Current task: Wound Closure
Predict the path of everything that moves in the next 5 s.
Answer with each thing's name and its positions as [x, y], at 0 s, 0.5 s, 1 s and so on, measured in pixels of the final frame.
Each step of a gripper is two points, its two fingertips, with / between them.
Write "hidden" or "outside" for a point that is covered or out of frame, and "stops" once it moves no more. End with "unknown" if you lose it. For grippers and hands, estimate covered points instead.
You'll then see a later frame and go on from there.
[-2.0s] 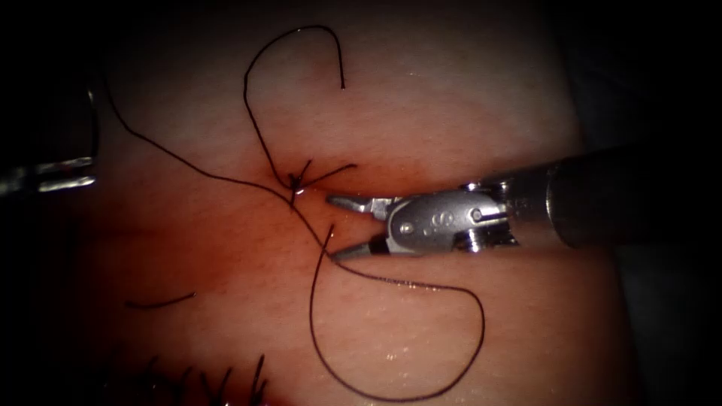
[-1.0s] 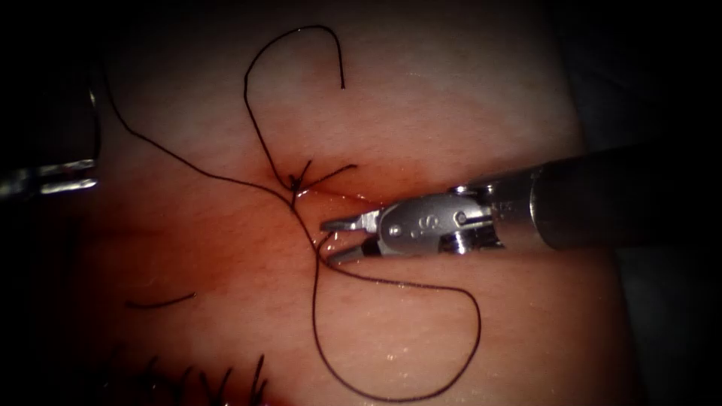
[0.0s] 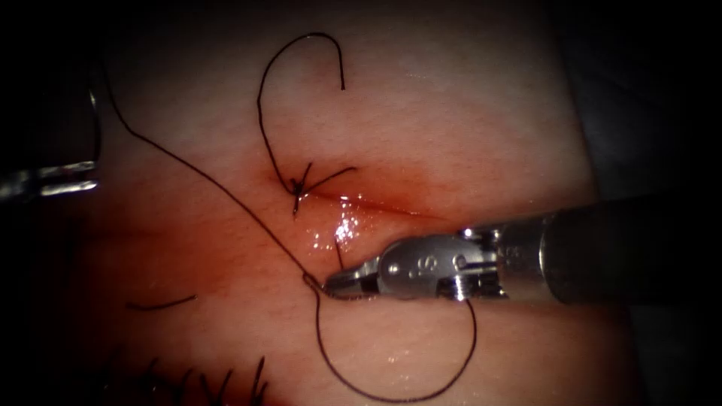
black suture thread: [305, 246] [276, 241] [258, 243] [246, 241] [241, 241] [241, 241] [240, 242] [239, 244] [238, 260] [237, 268] [242, 275]
right gripper: [325, 282]/[327, 291] [309, 404]/[311, 404] outside [334, 352]/[368, 404] [452, 332]/[472, 404] [354, 217]/[368, 280] [329, 224]/[337, 263] [323, 237]/[324, 246] [317, 313]/[318, 322] [309, 366]/[311, 375] [317, 374]/[338, 404]

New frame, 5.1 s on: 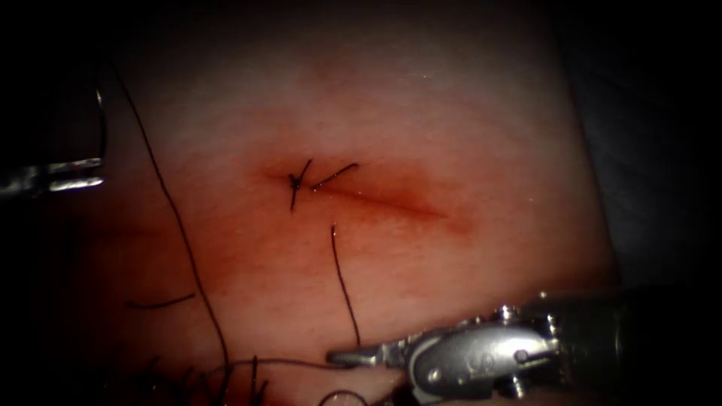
black suture thread: [246, 277] [271, 275] [271, 275] [271, 275] [270, 275] [268, 275] [267, 275] [266, 272] [255, 265] [239, 257] [239, 253]
curved suture needle: [104, 127] [104, 127] [105, 128] [106, 128] [106, 129] [105, 129] [105, 130] [110, 130] [117, 130] [125, 129] [144, 117]
left gripper: [102, 162]/[103, 180] [102, 162]/[103, 180] [103, 163]/[104, 180] [104, 163]/[105, 180] [105, 164]/[106, 181] [104, 164]/[105, 182] [103, 165]/[104, 183] [109, 165]/[110, 183] [117, 167]/[118, 184] [127, 167]/[128, 184] [150, 152]/[151, 168]
right gripper: [328, 358]/[363, 404] [465, 308]/[489, 380] [416, 239]/[435, 303] [368, 171]/[381, 226] [337, 139]/[346, 182] [334, 161]/[340, 188] [331, 183]/[334, 194] [328, 147]/[329, 156] [332, 102]/[332, 111] [339, 68]/[339, 77] [355, 58]/[352, 71]

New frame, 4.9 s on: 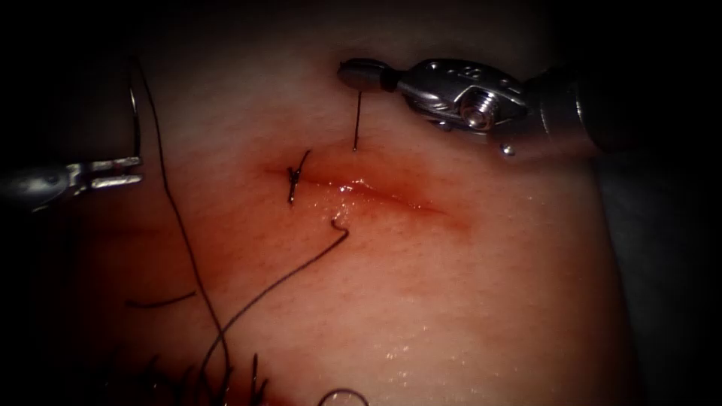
black suture thread: [239, 255] [236, 248] [235, 239] [235, 237] [235, 237] [235, 237] [235, 237] [238, 232] [246, 230] stops
curved suture needle: [137, 124] [172, 87] [188, 57] [202, 81] [206, 88] stops
left gripper: [141, 161]/[142, 178] [185, 113]/[187, 128] [210, 70]/[215, 87] [186, 60]/[207, 115] [183, 143]/[188, 219] [191, 240]/[179, 318] [218, 304]/[214, 333] [242, 299]/[240, 309] [287, 270]/[285, 281] [304, 264]/[303, 276] [302, 266]/[301, 278]
right gripper: [340, 67]/[340, 76] [416, 25]/[400, 52] [472, 17]/[452, 67] [477, 43]/[466, 103] [466, 67]/[457, 130] [454, 91]/[446, 156] [448, 112]/[440, 175] [440, 137]/[436, 204] [370, 141]/[373, 212] [313, 143]/[322, 209] [296, 154]/[302, 190]

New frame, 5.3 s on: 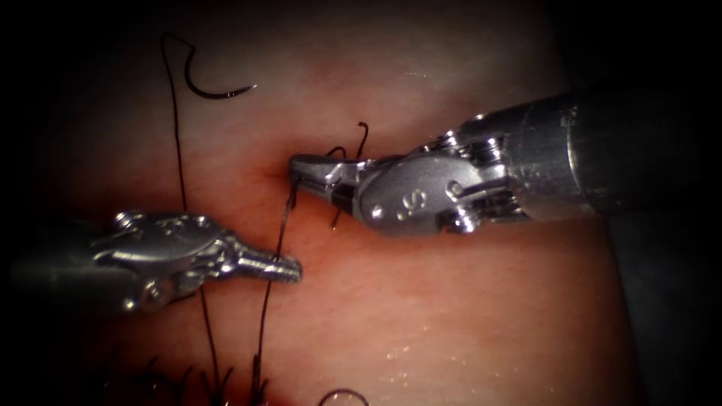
black suture thread: [246, 230] [252, 229] [257, 228] [262, 228] [261, 228] [256, 228] [248, 236] [253, 241] [244, 230] [246, 226] [256, 220]
left gripper: [300, 267]/[299, 279] [293, 280]/[286, 328] [285, 293]/[274, 377] [299, 315]/[285, 399] [292, 332]/[282, 385] [254, 338]/[251, 355] [177, 287]/[176, 298] [183, 229]/[183, 239] [155, 213]/[155, 223] [168, 197]/[169, 206] [226, 182]/[228, 191]
right gripper: [291, 162]/[293, 176] [316, 143]/[317, 156] [341, 124]/[341, 136] [357, 112]/[357, 124] [364, 115]/[364, 126] [371, 124]/[370, 135] [378, 177]/[379, 207] [381, 212]/[387, 284] [423, 154]/[426, 224] [335, 134]/[335, 147] [276, 173]/[276, 185]

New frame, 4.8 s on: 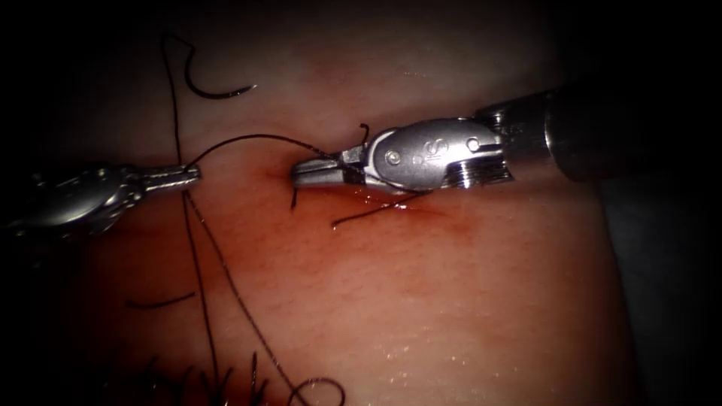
black suture thread: [255, 219] [259, 223] [263, 223] [259, 225] [264, 222] [271, 220] [271, 224] [271, 225] [271, 231] stops
left gripper: [199, 170]/[200, 180] [268, 200]/[269, 208] [298, 252]/[299, 262] [287, 278]/[287, 289] [288, 194]/[289, 205] [292, 111]/[293, 122] [289, 139]/[289, 149] [304, 176]/[304, 186] [315, 231]/[315, 241] [328, 264]/[328, 274] [346, 244]/[346, 255]
right gripper: [293, 169]/[293, 182] [250, 178]/[250, 190] [259, 131]/[249, 186] [267, 133]/[259, 197] [274, 167]/[274, 229] [283, 195]/[288, 257] [292, 181]/[293, 249] [294, 164]/[289, 230] [306, 164]/[294, 223] [332, 164]/[311, 215] [369, 148]/[338, 193]

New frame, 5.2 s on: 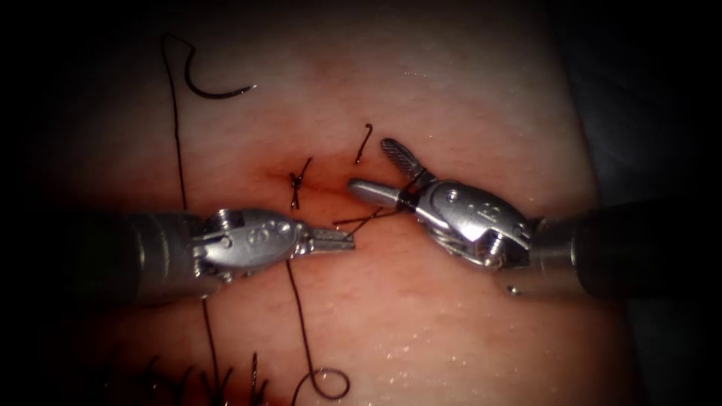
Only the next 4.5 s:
black suture thread: [273, 232] [270, 221] [264, 219] [259, 210] [259, 196] [259, 193] stops
left gripper: [353, 236]/[353, 247] [341, 195]/[341, 205] [306, 115]/[306, 123] [335, 55]/[334, 62] [342, 17]/[341, 24] outside outside outside outside outside
right gripper: [384, 142]/[349, 184] [364, 114]/[332, 150] [351, 141]/[342, 150] [337, 187]/[328, 195] [336, 210]/[326, 218] [331, 224]/[320, 232] [325, 238]/[314, 246] [320, 263]/[309, 271] [311, 275]/[300, 283] [301, 294]/[289, 301]

